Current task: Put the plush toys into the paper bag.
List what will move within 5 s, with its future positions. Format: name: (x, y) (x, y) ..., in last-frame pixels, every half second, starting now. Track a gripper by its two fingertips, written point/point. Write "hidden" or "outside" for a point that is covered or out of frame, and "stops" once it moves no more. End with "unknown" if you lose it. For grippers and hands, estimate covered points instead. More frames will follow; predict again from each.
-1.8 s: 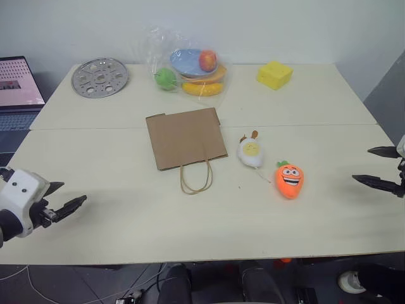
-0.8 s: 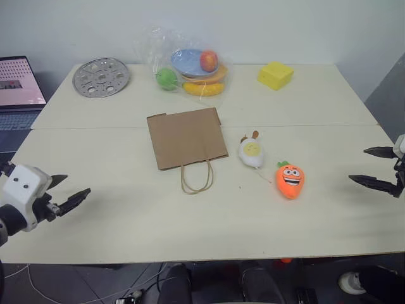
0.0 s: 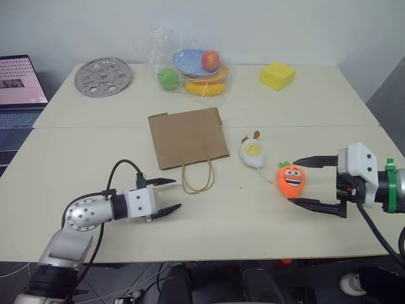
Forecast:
brown paper bag: (189, 138) (192, 138) (193, 138) (192, 137) (194, 136) (196, 139) (190, 127) (191, 124) (197, 130) stops
white fried-egg plush toy: (253, 152) (255, 153) (256, 153) (255, 153) (255, 153) (256, 153) (256, 153) hidden hidden (245, 151) (232, 149)
left gripper: (177, 181)/(182, 205) (188, 171)/(192, 195) (194, 175)/(195, 182) (192, 160)/(192, 163) (195, 142)/(196, 145) (192, 126)/(193, 128) (174, 67)/(176, 71) (177, 65)/(179, 69) (196, 108)/(197, 110) (196, 110)/(196, 113) (195, 112)/(196, 114)
right gripper: (292, 163)/(287, 199) (290, 166)/(284, 202) (290, 167)/(282, 203) (266, 162)/(256, 196) (214, 161)/(212, 170) (198, 155)/(197, 158) (199, 152)/(198, 155) (209, 145)/(204, 155) (223, 136)/(213, 155) (232, 137)/(224, 157) (228, 141)/(224, 156)

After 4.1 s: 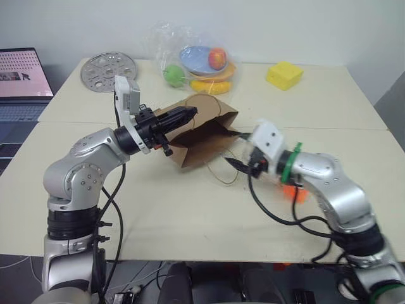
brown paper bag: (197, 130) (196, 132) (195, 133) (197, 133) (197, 133) (200, 134) (199, 135) (199, 136) (201, 137) (202, 138) (204, 137)
white fried-egg plush toy: (256, 153) (242, 150) (229, 148) (211, 146) hidden (190, 146) (188, 147) (187, 148) (189, 150) (192, 152) (194, 151)
orange carrot plush toy: (295, 183) (294, 183) (293, 182) (294, 182) (296, 184) (300, 186) (296, 183) (293, 179) (230, 151) (210, 142) (210, 138)
right gripper: (235, 134)/(224, 158) (231, 138)/(224, 157) (228, 142)/(224, 156) (216, 144)/(215, 154) (192, 141)/(189, 149) (236, 147)/(232, 174) (283, 167)/(278, 191) (289, 174)/(288, 186) (229, 146)/(227, 156) (209, 137)/(206, 149) (235, 132)/(228, 160)

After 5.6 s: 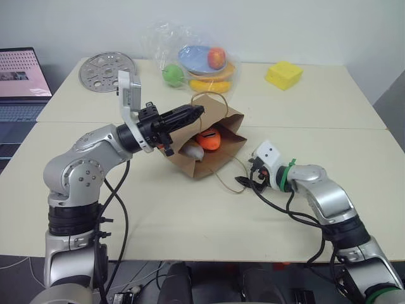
brown paper bag: (202, 136) (202, 137) (210, 132) (206, 138) (206, 138) (204, 138) (206, 138) (207, 138) (217, 143) (238, 159) (242, 167)
white fried-egg plush toy: (192, 150) (190, 150) (200, 148) (193, 149) (193, 149) (191, 149) (193, 149) hidden hidden hidden hidden
orange carrot plush toy: (208, 137) (208, 138) (216, 132) (211, 137) (211, 137) (210, 137) (211, 137) (211, 137) hidden hidden hidden
left gripper: (203, 108)/(204, 110) (201, 106)/(201, 109) (199, 83)/(200, 86) (195, 93)/(198, 97) (159, 107)/(172, 121) (166, 128)/(179, 149) (174, 135)/(192, 155) (183, 135)/(199, 146) (196, 139)/(199, 142) (212, 147)/(213, 150) (202, 155)/(204, 166)
right gripper: (248, 160)/(235, 178) (238, 169)/(237, 172) (244, 123)/(244, 126) (247, 114)/(244, 120) (285, 103)/(270, 126) (267, 130)/(260, 164) (260, 135)/(255, 169) (256, 136)/(249, 170) (270, 137)/(260, 171) (308, 141)/(292, 173) (315, 143)/(298, 176)

